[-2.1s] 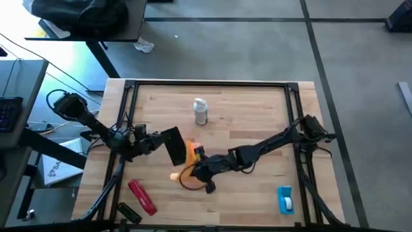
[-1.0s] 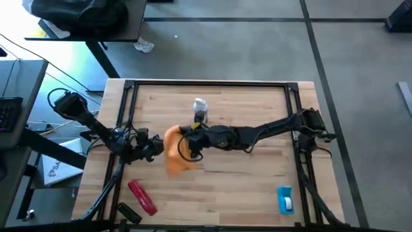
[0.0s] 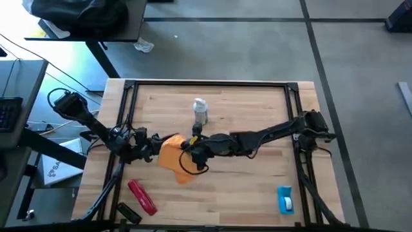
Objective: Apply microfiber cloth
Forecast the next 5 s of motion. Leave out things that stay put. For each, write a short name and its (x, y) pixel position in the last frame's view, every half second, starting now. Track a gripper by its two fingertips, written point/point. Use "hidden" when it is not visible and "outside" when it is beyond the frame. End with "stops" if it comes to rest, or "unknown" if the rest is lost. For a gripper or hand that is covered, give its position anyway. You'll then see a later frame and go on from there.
black smartphone: (175, 152) (175, 152) (173, 151) (173, 150) (172, 144) (171, 144) (171, 143) (170, 143) (170, 141) (169, 140) (173, 148)
orange microfiber cloth: (177, 159) (182, 172) (179, 162) (172, 140) (177, 151) (178, 150) (177, 147) (176, 145) (174, 146) (178, 155) (205, 146)
left gripper: (172, 140)/(172, 144) (171, 140)/(171, 144) (170, 141)/(170, 145) (169, 141)/(169, 145) (169, 131)/(169, 135) (171, 131)/(171, 136) (170, 131)/(170, 136) (170, 131)/(170, 136) (169, 131)/(169, 135) (169, 132)/(169, 137) (177, 146)/(177, 150)
right gripper: (174, 143)/(173, 146) (177, 156)/(176, 160) (174, 145)/(173, 148) (168, 122)/(167, 126) (175, 138)/(175, 141) (175, 135)/(174, 138) (174, 135)/(174, 138) (173, 135)/(173, 138) (172, 138)/(172, 141) (176, 149)/(176, 152) (201, 147)/(201, 150)

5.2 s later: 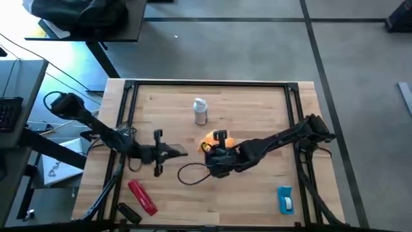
black smartphone: (174, 151) (181, 160) (186, 171) (186, 173) (183, 168) stops
orange microfiber cloth: (216, 143) (216, 147) (212, 150) (209, 157) (209, 162) (208, 164) (202, 168) (194, 173) (192, 178) (203, 184) (188, 179)
left gripper: (180, 151)/(180, 155) (185, 162)/(185, 165) (187, 172)/(186, 176) (187, 171)/(187, 178) (187, 162)/(190, 174) (183, 157)/(187, 174) (178, 155)/(176, 170) (175, 152)/(171, 167) stops
right gripper: (211, 146)/(211, 149) (212, 147)/(212, 150) (208, 149)/(208, 153) (205, 156)/(205, 159) (203, 160)/(203, 164) (203, 162)/(203, 165) (194, 165)/(194, 168) (183, 167)/(183, 170) (182, 169)/(180, 172) (192, 173)/(191, 175) (178, 167)/(176, 169)

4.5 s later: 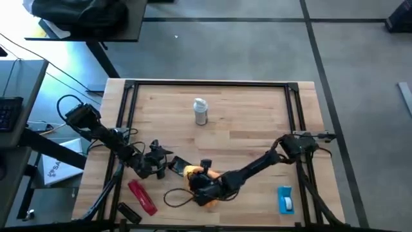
orange microfiber cloth: (203, 184) (188, 179) (187, 174) (186, 169) (199, 179) (207, 184) (199, 172) (200, 174) (199, 179) (189, 177) (199, 194)
left gripper: (173, 153)/(171, 166) (173, 151)/(171, 166) (172, 149)/(170, 164) (171, 147)/(170, 162) (171, 146)/(170, 160) stops
right gripper: (192, 173)/(191, 175) (178, 167)/(176, 169) (179, 163)/(176, 165) (179, 159)/(176, 161) (196, 167)/(194, 169) (205, 171)/(203, 172) (196, 162)/(193, 163) (195, 164)/(192, 166) (192, 167)/(189, 169) (182, 166)/(180, 168) (192, 183)/(190, 185)

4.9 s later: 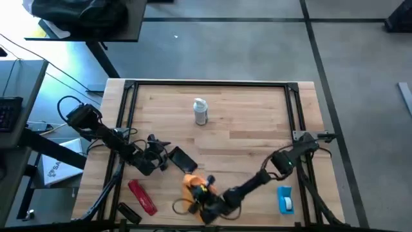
black smartphone: (182, 160) (182, 161) (183, 162) (182, 161) (182, 162) (182, 163) (182, 163) (183, 163) (185, 162) (186, 160) (191, 156)
orange microfiber cloth: (199, 195) (198, 191) (197, 188) (196, 180) (195, 169) (200, 166) (202, 156) (203, 149) (207, 158) (211, 154) (209, 151)
left gripper: (171, 143)/(169, 159) (172, 144)/(170, 159) (172, 144)/(170, 159) (171, 143)/(169, 159) (172, 143)/(170, 159) (174, 143)/(171, 159) (168, 150)/(168, 163) (164, 155)/(166, 164) (167, 146)/(172, 156) (169, 149)/(174, 162) (176, 142)/(180, 155)
right gripper: (192, 184)/(190, 186) (192, 180)/(189, 182) (191, 176)/(188, 179) (190, 170)/(187, 173) (191, 161)/(189, 164) (196, 159)/(193, 161) (198, 151)/(196, 154) (199, 146)/(198, 149) (203, 155)/(203, 158) (209, 149)/(209, 152) (207, 148)/(207, 151)

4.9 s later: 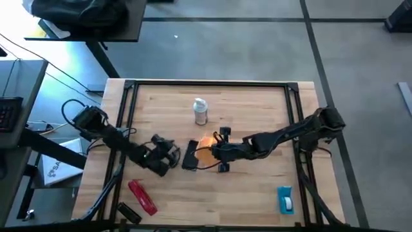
orange microfiber cloth: (209, 151) (209, 151) (207, 151) (204, 142) (208, 138) (203, 140) (205, 135) (200, 146) (212, 131) (199, 140) (201, 143)
left gripper: (174, 140)/(180, 153) (180, 150)/(184, 162) (186, 158)/(190, 167) (186, 157)/(192, 166) (185, 158)/(191, 167) stops
right gripper: (207, 148)/(207, 151) (204, 147)/(204, 151) (197, 150)/(197, 153) (195, 141)/(194, 144) (198, 136)/(197, 140) (192, 140)/(192, 143) (196, 135)/(196, 138) (192, 148)/(192, 151) (205, 131)/(203, 133) (192, 141)/(191, 144) (195, 143)/(194, 146)

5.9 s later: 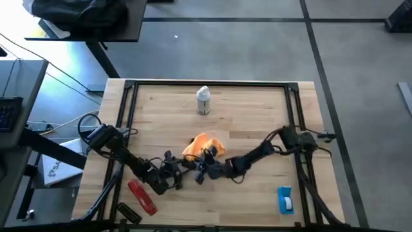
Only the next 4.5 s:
orange microfiber cloth: (203, 147) (216, 134) (206, 138) (204, 133) (209, 128) (231, 135) (230, 127) (228, 120) (225, 115) (223, 111)
left gripper: (183, 160)/(190, 169) (183, 159)/(190, 168) (183, 159)/(191, 168) (183, 159)/(190, 169) (181, 158)/(187, 168) (176, 151)/(178, 162) (174, 137)/(174, 143) (171, 126)/(171, 128) stops
right gripper: (201, 148)/(198, 150) (211, 136)/(208, 138) (203, 139)/(200, 142) (201, 133)/(198, 136) (205, 127)/(203, 129) (226, 126)/(224, 128) (229, 119)/(227, 121) (231, 113)/(229, 116) (229, 107)/(225, 114) (228, 102)/(222, 113)

